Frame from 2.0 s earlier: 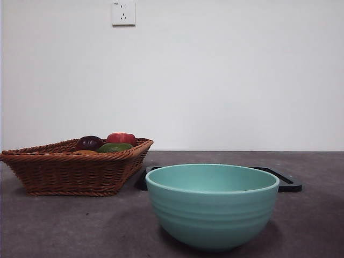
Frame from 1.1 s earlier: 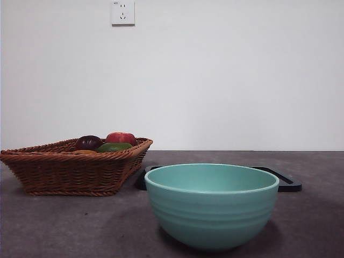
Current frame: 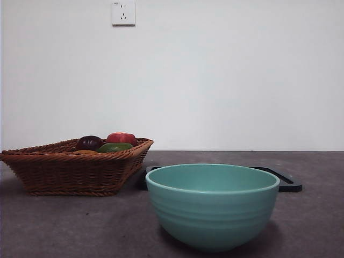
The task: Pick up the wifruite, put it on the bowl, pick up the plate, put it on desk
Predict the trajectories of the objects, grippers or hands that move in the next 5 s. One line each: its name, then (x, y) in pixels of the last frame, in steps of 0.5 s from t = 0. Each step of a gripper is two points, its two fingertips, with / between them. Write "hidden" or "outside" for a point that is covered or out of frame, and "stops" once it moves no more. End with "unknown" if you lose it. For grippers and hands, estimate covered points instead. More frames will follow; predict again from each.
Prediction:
brown kiwi fruit: (84, 164) (84, 164) (84, 164) (84, 164) (84, 164) (84, 164) (84, 163) (78, 132) (82, 42) (138, 27) (202, 119)
left gripper: outside outside outside (0, 51)/(15, 29) (29, 70)/(68, 53) (57, 138)/(106, 133) (66, 167)/(105, 164) (66, 134)/(101, 138) (63, 44)/(112, 51) (125, 49)/(175, 35) (180, 126)/(236, 131)

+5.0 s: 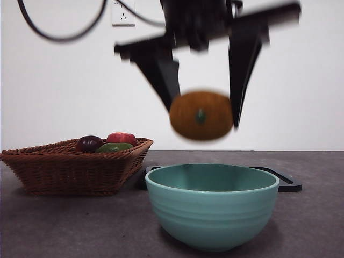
brown kiwi fruit: (202, 116) (210, 191) (210, 193) (211, 203) stops
left gripper: (180, 123)/(236, 128) (187, 199)/(243, 200) (187, 201)/(244, 202) (181, 195)/(251, 194) (163, 79)/(245, 52) outside outside outside outside outside outside
right gripper: outside outside outside outside outside outside outside outside (257, 51)/(317, 83) (251, 118)/(312, 135) (247, 180)/(300, 187)

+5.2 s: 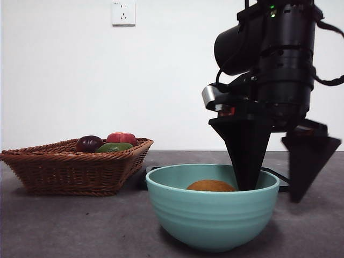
brown kiwi fruit: (211, 203) (215, 193) (205, 139) hidden hidden hidden hidden hidden hidden hidden hidden
teal bowl: (212, 206) (217, 196) (205, 140) (210, 148) (213, 163) stops
left gripper: outside outside outside outside outside outside outside outside (34, 4)/(91, 0) (90, 30)/(154, 0) (158, 68)/(223, 35)
right gripper: (247, 197)/(295, 202) (251, 186)/(259, 184) (234, 133)/(239, 133) (235, 142)/(240, 143) (236, 112)/(255, 117) (231, 48)/(271, 59) outside outside outside outside outside

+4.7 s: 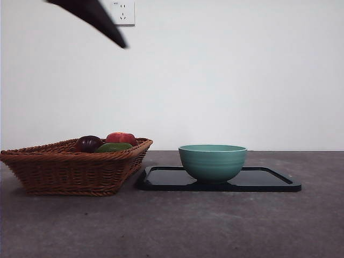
brown kiwi fruit: hidden hidden hidden hidden hidden (213, 147) (191, 91) (97, 69) (53, 91) (72, 149) (76, 163)
left gripper: (126, 47)/(195, 0) (178, 82)/(240, 57) (191, 125)/(241, 116) (192, 149)/(237, 145) (197, 162)/(232, 160) (202, 148)/(229, 146) (179, 90)/(209, 88) (85, 66)/(120, 70) (41, 88)/(76, 92) (61, 149)/(90, 148) (66, 144)/(104, 141)

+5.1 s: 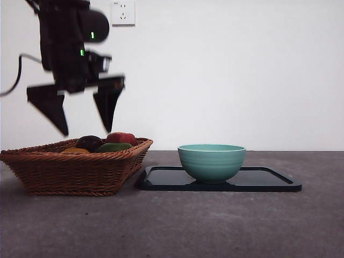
teal bowl: (212, 163) (212, 163) (212, 163) (212, 163) (212, 163) (212, 163) (212, 163) (212, 163) (211, 162) (218, 125) (236, 163)
left gripper: (67, 135)/(109, 132) (32, 2)/(89, 0) outside outside outside outside outside outside outside outside outside
right gripper: outside outside outside outside outside outside (255, 79)/(312, 100) (215, 134)/(258, 145) (238, 157)/(241, 158) (246, 117)/(251, 117) (269, 148)/(275, 147)

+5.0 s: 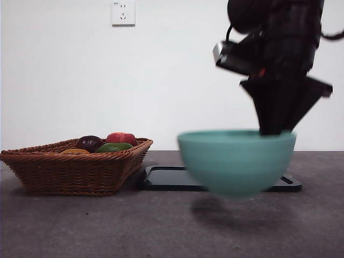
teal bowl: (236, 162) (221, 187) (229, 199) stops
right gripper: (269, 147)/(276, 146) (259, 175)/(266, 174) (245, 179)/(281, 180) (275, 64)/(339, 84) outside outside outside outside outside outside outside

